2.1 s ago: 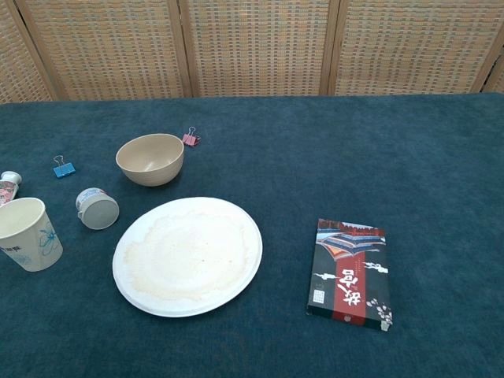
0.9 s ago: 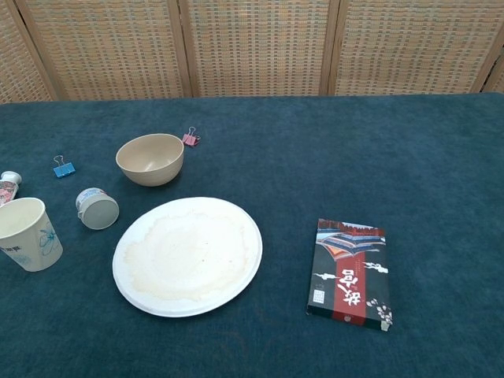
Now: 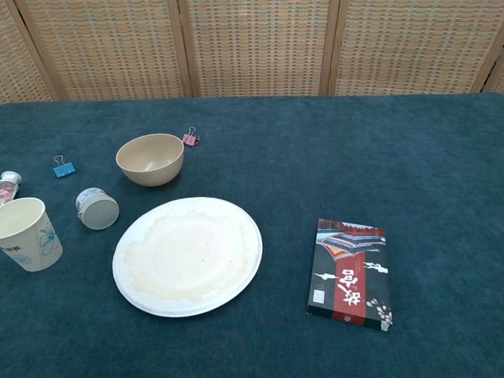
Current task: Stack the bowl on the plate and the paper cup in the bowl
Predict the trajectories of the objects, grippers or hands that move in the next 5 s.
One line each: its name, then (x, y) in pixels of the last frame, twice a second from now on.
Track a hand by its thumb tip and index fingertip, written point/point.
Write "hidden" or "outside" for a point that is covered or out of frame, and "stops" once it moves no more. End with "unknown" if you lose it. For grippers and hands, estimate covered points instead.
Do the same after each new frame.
beige bowl: (150, 160) (150, 160) (150, 160) (150, 160) (150, 160) (153, 159) (155, 158) (152, 157) (148, 155) (157, 148) (178, 140)
silver and black robot hand: outside outside (16, 139)/(34, 62) (61, 147)/(83, 93) (97, 175)/(119, 135) (124, 169)/(141, 148) (128, 167)/(137, 160) (124, 161)/(130, 159) (124, 148)/(129, 147) (133, 134)/(137, 134) (150, 125)/(155, 125)

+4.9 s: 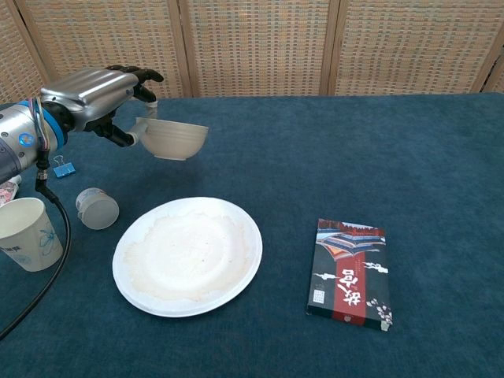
beige bowl: (172, 139) (202, 147) (194, 185) (199, 210) (198, 222) (185, 231) (173, 239) (175, 240) (168, 242) stops
silver and black robot hand: (146, 124)/(151, 124) (166, 129)/(172, 129) (156, 169)/(163, 169) (162, 195)/(169, 196) (160, 206)/(167, 208) (145, 217)/(153, 217) (129, 255)/(176, 190) (119, 230)/(171, 143) (55, 183)/(99, 86) (0, 206)/(35, 109) outside

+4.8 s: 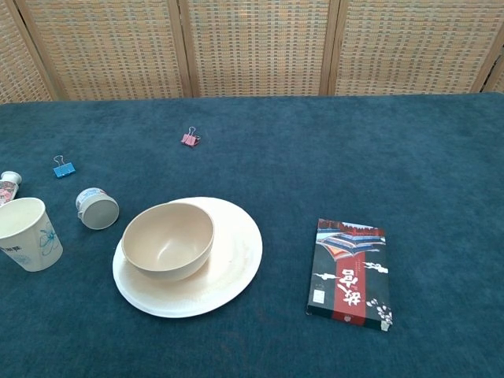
white paper cup with blue flowers: (27, 234) (27, 234) (27, 234) (30, 230) (31, 213) (67, 172) (136, 165) (181, 193) (170, 213) (165, 230) (165, 232)
silver and black robot hand: outside outside (0, 248)/(5, 214) (4, 238)/(10, 218) (6, 213)/(13, 203) (43, 167)/(48, 157) (113, 159)/(119, 148) (158, 187)/(165, 177) (149, 208)/(156, 199) (138, 248)/(162, 212) (122, 235)/(165, 175)

